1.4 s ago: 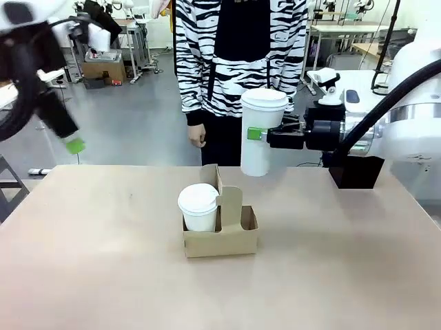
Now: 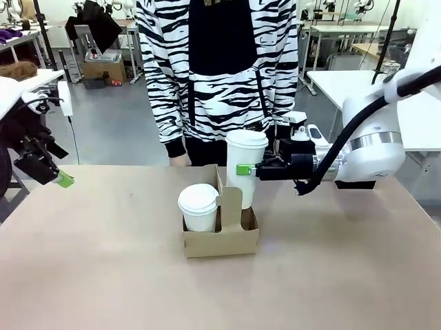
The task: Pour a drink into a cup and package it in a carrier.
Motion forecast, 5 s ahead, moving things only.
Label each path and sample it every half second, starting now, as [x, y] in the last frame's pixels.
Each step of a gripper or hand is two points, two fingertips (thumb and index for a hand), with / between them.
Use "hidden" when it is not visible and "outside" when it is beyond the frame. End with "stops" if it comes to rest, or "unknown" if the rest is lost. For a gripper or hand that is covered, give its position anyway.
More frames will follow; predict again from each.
white lidded paper cup: [243, 168] [242, 181] [240, 194] [239, 205] [240, 207] [241, 210] stops
hand on the left: [189, 171]/[186, 176] [193, 169]/[190, 173] [198, 166]/[195, 170] [202, 164]/[199, 168] [202, 164]/[199, 167] [203, 164]/[200, 167] [203, 164]/[200, 167] [203, 164]/[199, 167] [204, 164]/[201, 167] [207, 163]/[205, 166] [226, 126]/[222, 132]
hand on the right: [278, 152]/[280, 159] [282, 154]/[284, 160] [286, 156]/[287, 162] [289, 158]/[290, 163] [288, 160]/[291, 164] [288, 163]/[291, 166] [287, 164]/[291, 167] [287, 165]/[291, 167] [288, 164]/[290, 167] [288, 163]/[287, 166] [285, 162]/[284, 165]
robot's left gripper: [69, 183]/[66, 156] [60, 194]/[64, 167] stops
robot's right gripper: [231, 160]/[235, 168] [229, 176]/[235, 185] [224, 189]/[232, 199] [227, 202]/[236, 214] [228, 201]/[239, 216] [241, 194]/[252, 212] [273, 185]/[280, 202] [354, 175]/[349, 184] [389, 170]/[379, 174] stops

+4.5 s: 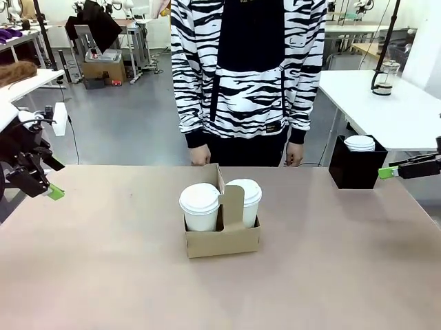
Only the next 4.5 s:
white lidded paper cup: [241, 211] [241, 211] [261, 169] [280, 127] [326, 78] [359, 68] [383, 80] [389, 83] stops
white lidded paper cup: [201, 215] [201, 215] [226, 174] [252, 133] [315, 82] [377, 72] [405, 79] hidden hidden hidden
brown cardboard cup carrier: [222, 221] [222, 221] [244, 180] [266, 139] [317, 87] [366, 75] [394, 83] [398, 85] stops
hand on the left: [207, 163]/[205, 166] [226, 126]/[222, 132] [251, 105]/[247, 111] [276, 84]/[272, 90] [339, 37]/[335, 45] [379, 42]/[381, 46] [404, 52]/[408, 56] [386, 74]/[385, 79] [357, 99]/[351, 107] [334, 120]/[326, 124]

